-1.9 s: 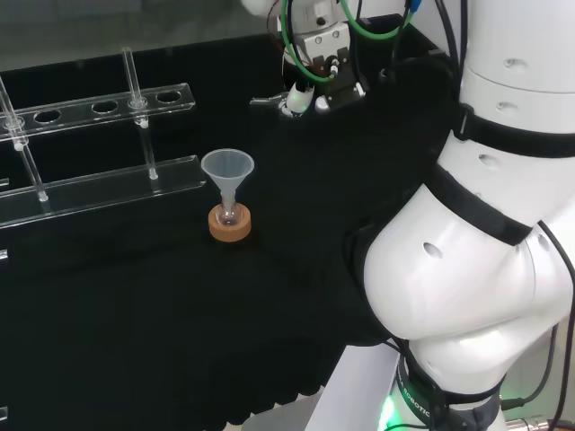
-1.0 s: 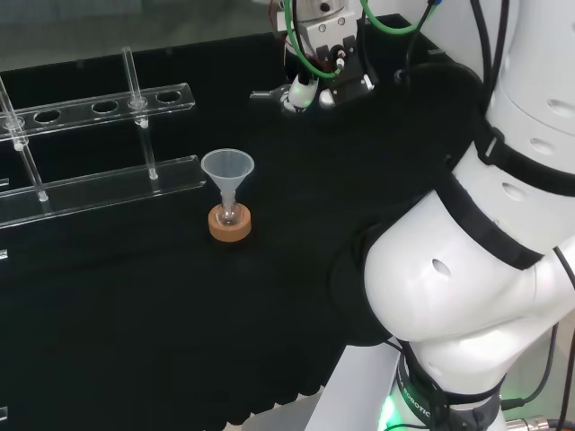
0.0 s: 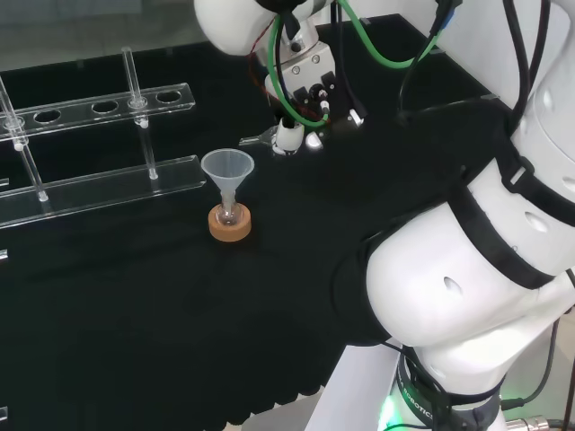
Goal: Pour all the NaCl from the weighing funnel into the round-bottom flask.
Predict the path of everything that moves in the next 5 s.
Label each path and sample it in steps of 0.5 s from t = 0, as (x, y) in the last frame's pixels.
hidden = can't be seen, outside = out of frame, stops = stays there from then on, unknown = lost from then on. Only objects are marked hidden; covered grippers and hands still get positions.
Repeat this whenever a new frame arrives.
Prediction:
clear glass weighing funnel: (267, 138) (266, 140) (266, 142) (265, 143) (264, 145) (263, 146) (262, 146) (262, 146) (260, 146) (258, 147) (252, 145)
robot's hand: (292, 151) (289, 153) (292, 151) (291, 151) (290, 151) (289, 151) (288, 151) (287, 150) (286, 149) (285, 148) (278, 145)

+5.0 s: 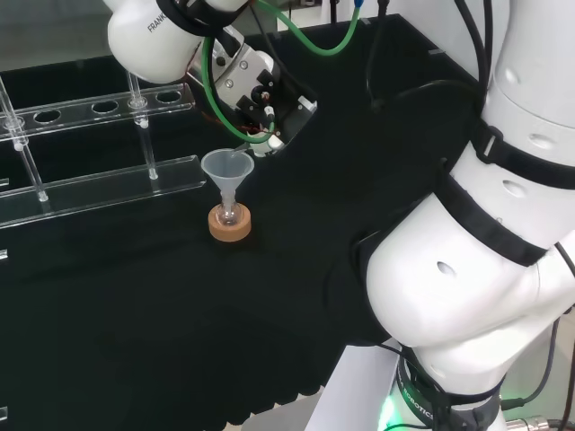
clear glass weighing funnel: (252, 145) (252, 147) (252, 149) (251, 150) (250, 152) (248, 153) (244, 154) (241, 155) (238, 156) (236, 157) (233, 158)
robot's hand: (278, 145) (281, 149) (279, 149) (278, 146) (277, 144) (275, 143) (275, 140) (270, 137) (269, 134) (262, 134) (260, 133)

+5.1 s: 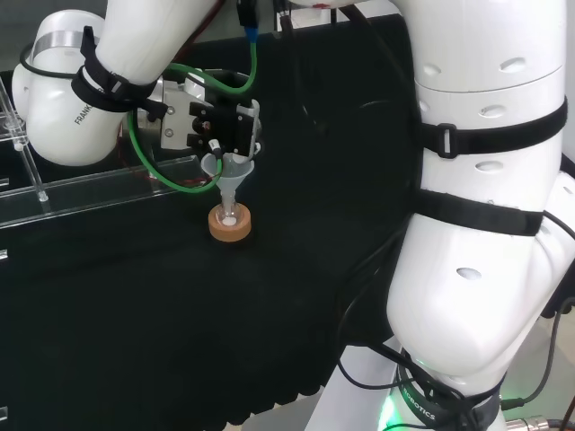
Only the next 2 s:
clear glass weighing funnel: (233, 158) (233, 152) (235, 141) (249, 124) (260, 117)
robot's hand: (259, 132) (260, 130) (263, 127) (270, 121) (293, 120)

